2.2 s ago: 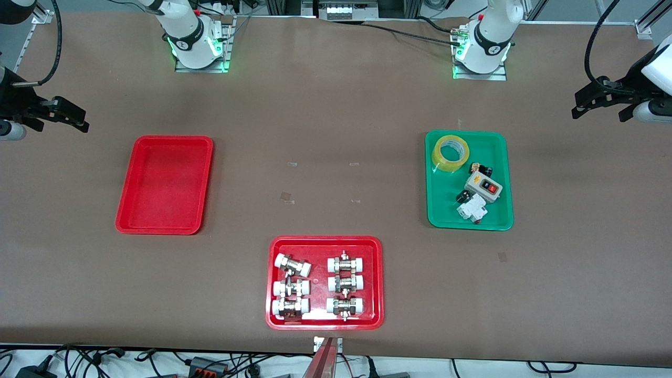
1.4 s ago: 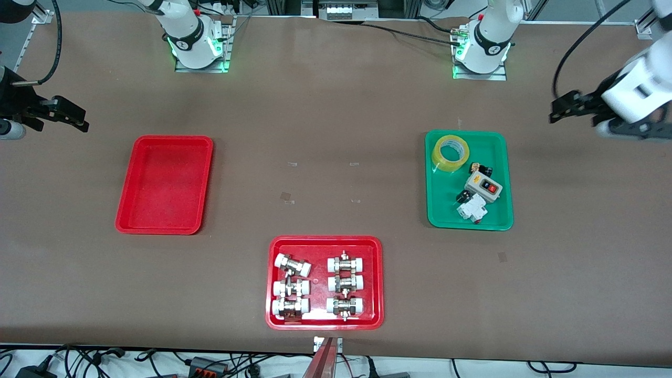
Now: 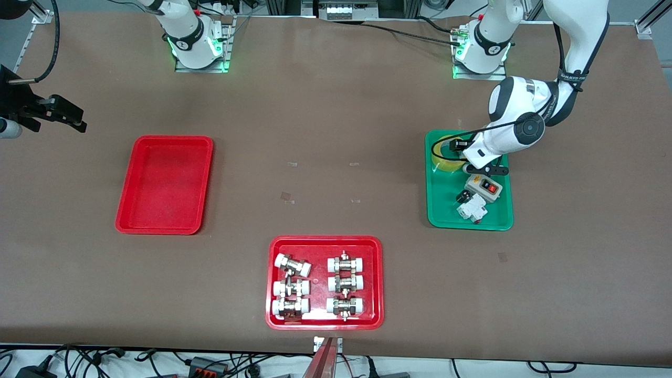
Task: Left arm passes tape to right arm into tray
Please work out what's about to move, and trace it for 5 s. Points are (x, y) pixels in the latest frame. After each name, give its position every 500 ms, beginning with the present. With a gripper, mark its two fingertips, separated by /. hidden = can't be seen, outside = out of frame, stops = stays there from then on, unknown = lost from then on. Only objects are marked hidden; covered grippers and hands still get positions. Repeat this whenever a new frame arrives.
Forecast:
yellow tape roll: (450, 153) (449, 151) (452, 153) (396, 141) (316, 131) (298, 134) (283, 139) (276, 141) stops
robot's left gripper: (453, 149)/(475, 150) (460, 150)/(466, 150) (466, 151)/(473, 152) (411, 138)/(417, 138) (329, 126)/(336, 126) (288, 130)/(294, 130) (290, 134)/(297, 134) stops
robot's right gripper: (40, 128)/(82, 129) (40, 128)/(82, 129) (40, 128)/(83, 129) (66, 139)/(103, 139) (103, 156)/(138, 153) (148, 153)/(180, 145) (192, 149)/(219, 133) (232, 150)/(257, 132) (244, 155)/(267, 137) (252, 156)/(275, 139) (263, 152)/(276, 142)

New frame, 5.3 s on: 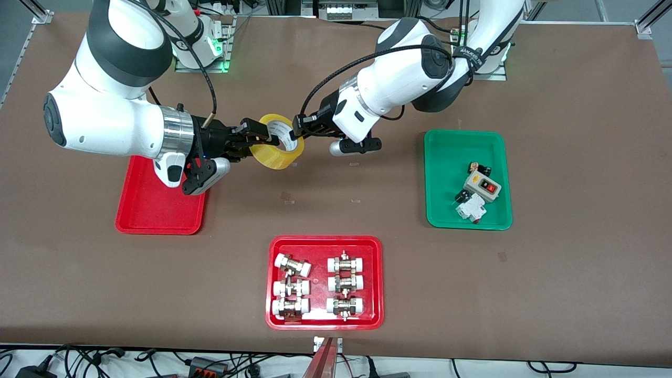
yellow tape roll: (276, 142) (274, 148) (266, 158) (238, 177) (206, 191) (180, 184) (171, 177) (164, 173) (162, 175) (161, 178) (161, 183)
robot's left gripper: (291, 137)/(298, 136) (285, 136)/(304, 135) (309, 138)/(336, 135) (393, 170)/(421, 160) (455, 170)/(488, 163) (565, 151)/(607, 152) (596, 140)/(642, 141) (608, 133)/(656, 132) (609, 122)/(657, 119) (600, 116)/(647, 117) (599, 117)/(645, 118)
robot's right gripper: (263, 152)/(276, 142) (263, 153)/(277, 143) (260, 157)/(273, 148) (241, 172)/(254, 165) (193, 191)/(204, 189) (165, 184)/(172, 182) (153, 176)/(156, 173) (157, 175)/(160, 172) (151, 178)/(155, 174) (146, 186)/(154, 179) (145, 194)/(157, 184)

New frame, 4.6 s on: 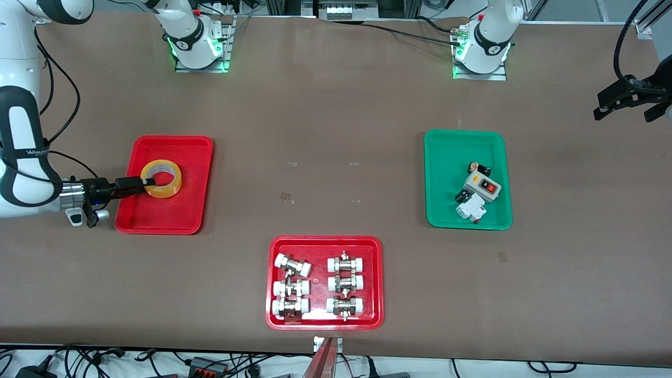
robot's right gripper: (146, 189)/(154, 181) (142, 193)/(155, 183) (128, 201)/(146, 187) (104, 207)/(131, 198) (86, 198)/(118, 197) (33, 198)/(76, 198) (21, 180)/(65, 180) (44, 157)/(85, 158) (45, 151)/(86, 152) stops

